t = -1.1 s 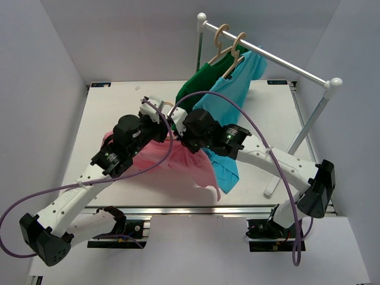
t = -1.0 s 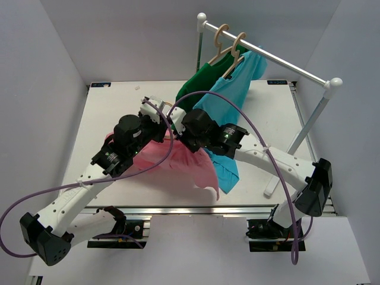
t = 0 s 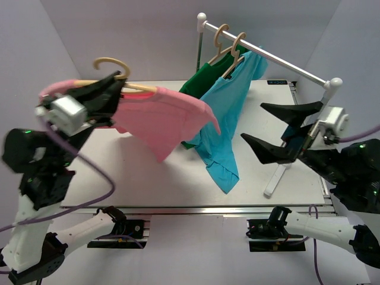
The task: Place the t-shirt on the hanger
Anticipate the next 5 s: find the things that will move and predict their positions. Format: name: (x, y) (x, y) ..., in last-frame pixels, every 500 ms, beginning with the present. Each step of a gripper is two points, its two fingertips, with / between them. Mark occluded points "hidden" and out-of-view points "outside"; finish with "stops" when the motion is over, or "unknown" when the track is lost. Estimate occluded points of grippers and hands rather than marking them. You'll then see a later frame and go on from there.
pink t-shirt: (142, 116) (152, 141) (161, 166) (165, 168) (167, 168) (177, 166) (229, 112) (243, 131) (245, 139) (227, 123) (264, 122)
light wooden hanger: (119, 84) (140, 102) (161, 120) (166, 126) (170, 126) (185, 122) (275, 75) (274, 97) (257, 108) (257, 103) (316, 81)
robot's left gripper: (122, 71)/(126, 74) (152, 87)/(155, 90) (166, 112)/(168, 114) (170, 118)/(171, 120) (170, 114)/(175, 121) (153, 108)/(172, 126) (137, 106)/(158, 122) (143, 104)/(164, 115) (149, 104)/(170, 114) (157, 110)/(176, 122) (171, 107)/(189, 120)
robot's right gripper: (239, 131)/(257, 103) (203, 138)/(217, 112) (187, 141)/(200, 118) (178, 142)/(179, 138) (181, 140)/(182, 137) (197, 142)/(199, 139) (263, 107)/(266, 105) (274, 121)/(278, 120) (273, 134)/(277, 134) (258, 130)/(260, 126) (324, 104)/(329, 101)

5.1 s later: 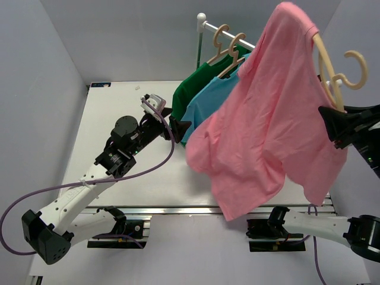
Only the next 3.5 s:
pink t-shirt: (274, 122) (270, 132) (254, 148) (252, 133) (245, 128) (245, 126) (241, 125) (239, 122)
light wooden hanger: (332, 75) (294, 95) (254, 101) (262, 71) (252, 61) (250, 64) stops
robot's left gripper: (173, 110)/(191, 121) (169, 109)/(188, 119) (144, 115)/(165, 115) (136, 120)/(157, 118) (128, 124)/(149, 120) (127, 126)/(149, 122) (127, 128)/(148, 123) (121, 149)/(140, 139)
robot's right gripper: (319, 104)/(324, 102) (276, 128)/(280, 126) (257, 127)/(261, 126) (252, 88)/(256, 88) (249, 78)/(253, 78) (244, 85)/(247, 85) (241, 83)/(264, 82) (245, 148)/(265, 147)

